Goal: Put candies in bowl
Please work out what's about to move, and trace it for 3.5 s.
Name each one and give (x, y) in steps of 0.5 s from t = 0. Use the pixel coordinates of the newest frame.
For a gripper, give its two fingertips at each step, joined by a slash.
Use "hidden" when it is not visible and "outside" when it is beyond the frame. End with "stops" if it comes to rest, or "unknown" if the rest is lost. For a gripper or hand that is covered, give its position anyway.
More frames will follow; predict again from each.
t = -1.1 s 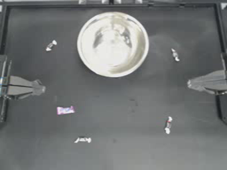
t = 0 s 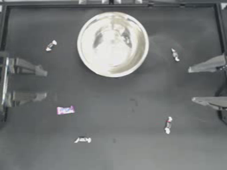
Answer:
left gripper: (47, 74)/(46, 95) (37, 43)/(47, 57) (39, 43)/(49, 47) (44, 43)/(52, 48) (46, 44)/(52, 49) (48, 44)/(54, 51) (51, 46)/(55, 51) (53, 47)/(55, 50)
right gripper: (189, 70)/(192, 99) (185, 72)/(189, 100) (185, 72)/(188, 100) (184, 73)/(187, 100) stops

